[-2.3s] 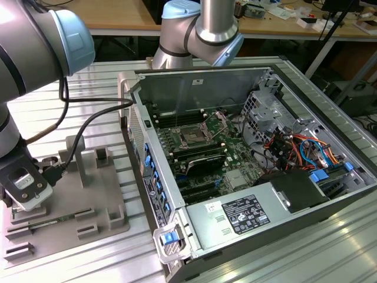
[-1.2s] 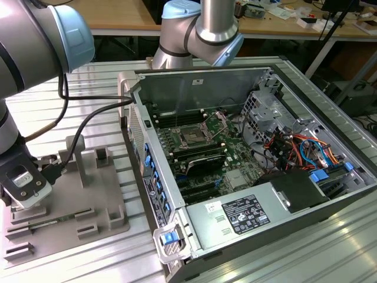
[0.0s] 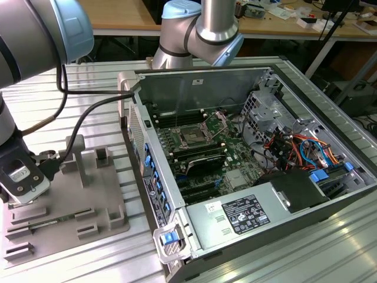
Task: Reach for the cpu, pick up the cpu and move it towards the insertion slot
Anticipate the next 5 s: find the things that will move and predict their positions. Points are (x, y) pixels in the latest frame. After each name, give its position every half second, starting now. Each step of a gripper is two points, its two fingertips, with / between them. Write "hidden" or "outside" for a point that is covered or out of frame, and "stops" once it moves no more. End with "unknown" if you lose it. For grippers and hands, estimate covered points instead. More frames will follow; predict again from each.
silver square CPU: (24, 198) (23, 197) (22, 196) (21, 195) (21, 194) (21, 194) (20, 193) (20, 192) (19, 191) stops
gripper: (41, 190)/(13, 197) (40, 189)/(12, 196) (40, 188)/(12, 195) (40, 187)/(11, 194) (40, 187)/(11, 194) (40, 187)/(11, 194) (39, 185)/(10, 192) (39, 185)/(9, 192) (38, 184)/(9, 191) stops

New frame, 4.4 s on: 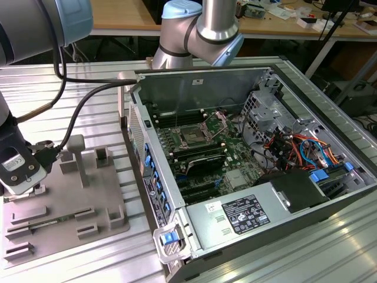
silver square CPU: (19, 191) (18, 190) (17, 189) (17, 188) (16, 187) (15, 186) (14, 185) (14, 183) (13, 182) stops
gripper: (38, 183)/(8, 190) (37, 182)/(7, 189) (37, 182)/(7, 189) (36, 181)/(6, 188) (36, 180)/(5, 187) (35, 179)/(4, 186) (34, 178)/(3, 185) (34, 177)/(2, 184) (33, 176)/(2, 183) stops

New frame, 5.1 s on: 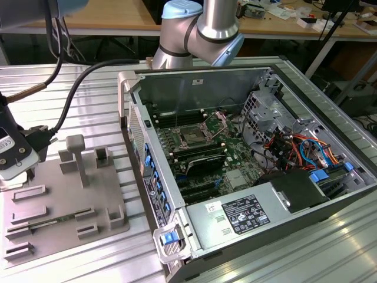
silver square CPU: (11, 180) (10, 179) (10, 178) (9, 177) (8, 176) (8, 176) (7, 175) (7, 174) (5, 172) (4, 169) (3, 167)
gripper: (32, 174)/(0, 181) (31, 173)/outside (31, 172)/outside (30, 171)/outside (30, 171)/outside (30, 171)/outside (29, 169)/outside (28, 167)/outside (27, 166)/outside (25, 163)/outside (24, 162)/outside

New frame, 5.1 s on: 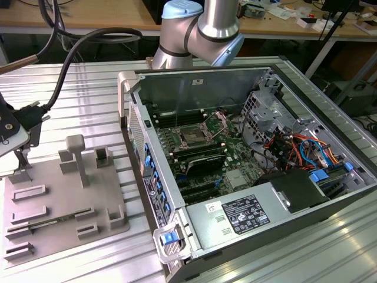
silver square CPU: (3, 167) (2, 165) (1, 164) (1, 163) (0, 160) (0, 157) (0, 154) (0, 150) (0, 146) (0, 140) hidden
gripper: (24, 161)/outside (23, 159)/outside (22, 159)/outside (22, 158)/outside (21, 156)/outside (19, 153)/outside (18, 151)/outside (15, 147)/outside (13, 143)/outside (10, 138)/outside (8, 135)/outside

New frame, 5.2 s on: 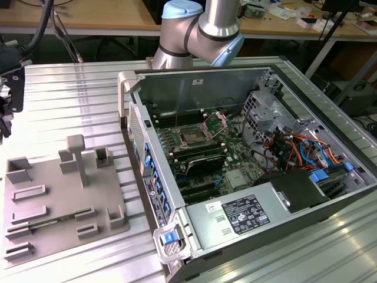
silver square CPU: hidden hidden hidden hidden hidden hidden (0, 117) (5, 116) (14, 115) (19, 114) (23, 113)
gripper: (7, 133)/outside (4, 129)/outside (1, 124)/outside outside outside (7, 120)/outside (15, 119)/outside (25, 117)/outside (38, 116)/outside (44, 115)/(4, 120) (46, 115)/(7, 120)

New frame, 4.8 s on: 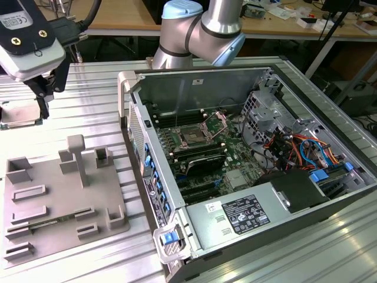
silver square CPU: (21, 114) (28, 113) (34, 112) (41, 112) (48, 111) (54, 110) (61, 109) (67, 109) (73, 108) (78, 108) (83, 107)
gripper: (45, 115)/(5, 120) (49, 114)/(10, 119) (57, 113)/(18, 118) (62, 113)/(24, 118) (68, 112)/(31, 117) (74, 111)/(37, 116) (79, 111)/(43, 115) (85, 110)/(50, 114) (90, 109)/(56, 114) (96, 109)/(62, 113) (102, 108)/(69, 112)

